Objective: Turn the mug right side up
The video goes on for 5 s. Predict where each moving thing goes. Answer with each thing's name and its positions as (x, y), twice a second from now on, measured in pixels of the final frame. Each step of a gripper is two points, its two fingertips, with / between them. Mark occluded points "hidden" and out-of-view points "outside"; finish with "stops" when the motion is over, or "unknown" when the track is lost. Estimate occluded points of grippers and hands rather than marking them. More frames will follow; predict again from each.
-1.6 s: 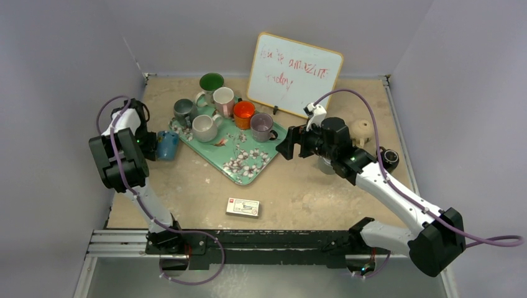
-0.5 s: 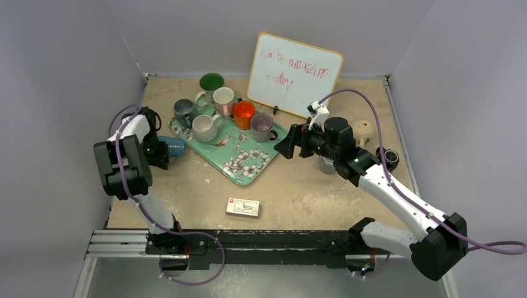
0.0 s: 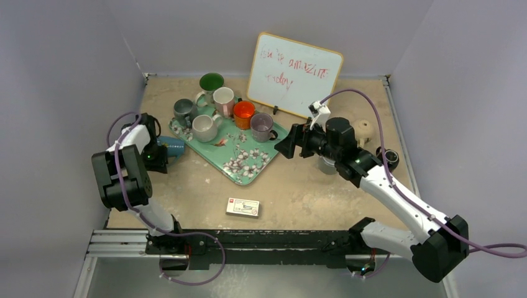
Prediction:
blue mug: (171, 147) (175, 152) (180, 156) (186, 160) (194, 163) (201, 164) (207, 164) (212, 161) (214, 155) (216, 151) (216, 151)
robot's left gripper: (165, 173)/(165, 164) (168, 172)/(168, 170) (171, 172)/(171, 171) (175, 177)/(176, 176) (179, 175)/(179, 174) (184, 175)/(184, 174) (188, 178)/(188, 177) (195, 170)/(196, 169) (198, 165)/(199, 165) (191, 158)/(193, 155) (192, 164)/(197, 157)
robot's right gripper: (276, 145)/(294, 141) (276, 147)/(294, 143) (282, 140)/(302, 136) (277, 144)/(296, 144) (258, 154)/(276, 152) (247, 161)/(265, 157) (224, 158)/(241, 152) (207, 165)/(223, 156) (210, 165)/(226, 156) (212, 160)/(230, 152) (210, 157)/(228, 148)

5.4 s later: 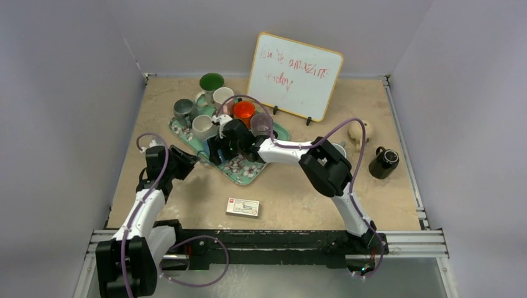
blue mug: (216, 151) (220, 154) (224, 154) (226, 152) (228, 151) (230, 142) (231, 138) (233, 138) (233, 137) (235, 137) (238, 137)
robot's left gripper: (193, 165)/(198, 158) (205, 169)/(209, 163) (211, 167)/(214, 162) (209, 159)/(211, 158) (215, 155)/(217, 155) (218, 145)/(220, 146) (218, 141)/(221, 142) (216, 139)/(219, 140) (214, 136)/(220, 137) (217, 128)/(222, 129) (224, 124)/(228, 125)
robot's right gripper: (211, 159)/(226, 150) (221, 163)/(232, 154) (223, 167)/(231, 158) (220, 162)/(230, 151) (227, 142)/(242, 131) (249, 135)/(268, 124) (255, 137)/(275, 126) (256, 139)/(276, 128) (257, 140)/(276, 130) (257, 142)/(276, 132) (256, 144)/(276, 134)

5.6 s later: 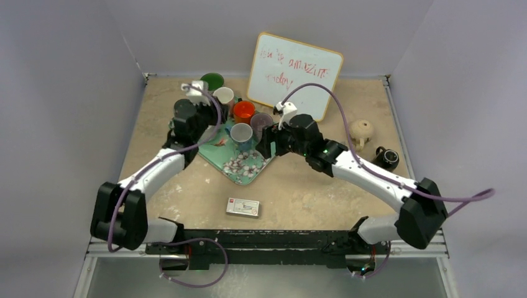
blue mug: (242, 137) (241, 137) (240, 134) (237, 130) (234, 128) (230, 126) (228, 124) stops
robot's left gripper: (217, 105)/(228, 105) (180, 123)/(196, 115) (178, 143)/(194, 134) (177, 144)/(193, 134) (177, 144)/(192, 134) (176, 145)/(192, 135) (175, 145)/(191, 135) (174, 145)/(190, 135) (175, 149)/(191, 139) (185, 152)/(205, 146) (186, 156)/(207, 150)
robot's right gripper: (256, 147)/(273, 139) (243, 148)/(258, 140) (240, 143)/(254, 137) (235, 140)/(249, 135) (232, 138)/(247, 133) (227, 136)/(242, 131) (225, 136)/(239, 131) (223, 134)/(238, 129) (220, 134)/(236, 129) (235, 134)/(257, 127) (310, 142)/(333, 147)

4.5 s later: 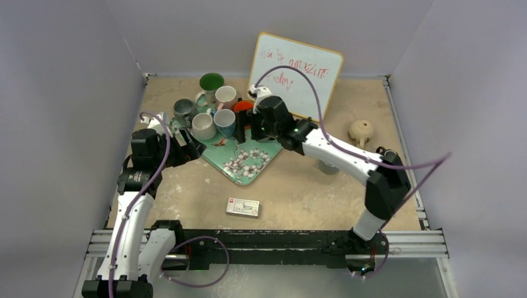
light gray mug: (329, 161) (329, 161) (330, 161) (333, 159) (330, 162) (330, 162) (331, 163) (327, 166) (318, 176) stops
robot's right gripper: (234, 133)/(256, 126) (309, 142)/(332, 147) (325, 141)/(347, 147) (321, 140)/(340, 142) (322, 145)/(324, 145) (310, 146)/(314, 146) (319, 142)/(342, 146) (309, 146)/(330, 149) (291, 159)/(310, 157) (300, 156)/(310, 151) (300, 163)/(307, 158)

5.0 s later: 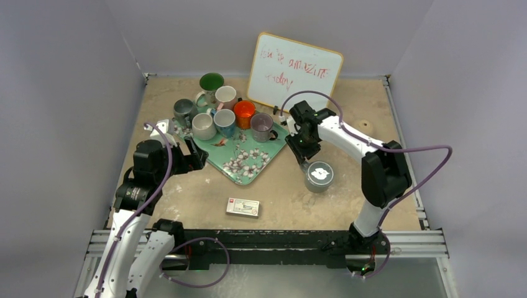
light gray mug: (318, 176) (318, 176) (318, 176) (315, 177) (298, 173) (283, 171) (264, 170) (262, 170) (264, 172) (261, 176) (253, 174)
robot's left gripper: (185, 157)/(207, 153) (184, 157)/(207, 153) (184, 157)/(207, 153) (185, 157)/(207, 153) (200, 156)/(216, 156) (231, 144)/(237, 146) (252, 147)/(255, 150) (261, 149)/(261, 152) (263, 153)/(263, 154) (260, 156)/(261, 157) (251, 160)/(253, 160)
robot's right gripper: (300, 163)/(307, 158) (303, 164)/(310, 160) (305, 167)/(310, 164) (304, 167)/(307, 165) (291, 161)/(294, 159) (276, 156)/(278, 154) (264, 153)/(265, 151) (262, 153)/(262, 150) (263, 154)/(263, 152) (262, 155)/(263, 151) (266, 150)/(272, 141)

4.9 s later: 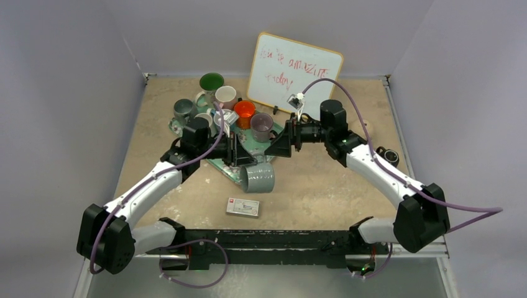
light gray mug: (258, 177) (238, 163) (230, 159) (221, 153) (219, 151) stops
robot's left gripper: (255, 160)/(257, 160) (242, 147)/(244, 149) (241, 151)/(242, 154) (234, 147)/(234, 151) (231, 145)/(231, 149) (233, 140)/(234, 159) (238, 114)/(252, 137) (226, 126)/(249, 136) (214, 143)/(237, 154) (208, 150)/(232, 159) (208, 153)/(231, 162)
robot's right gripper: (265, 151)/(270, 143) (271, 151)/(279, 140) (284, 150)/(296, 136) (290, 151)/(304, 137) (292, 152)/(308, 137) (292, 151)/(307, 137) (289, 149)/(306, 141) (301, 146)/(325, 150) (342, 143)/(363, 156) (371, 152)/(386, 166) (376, 154)/(392, 175)

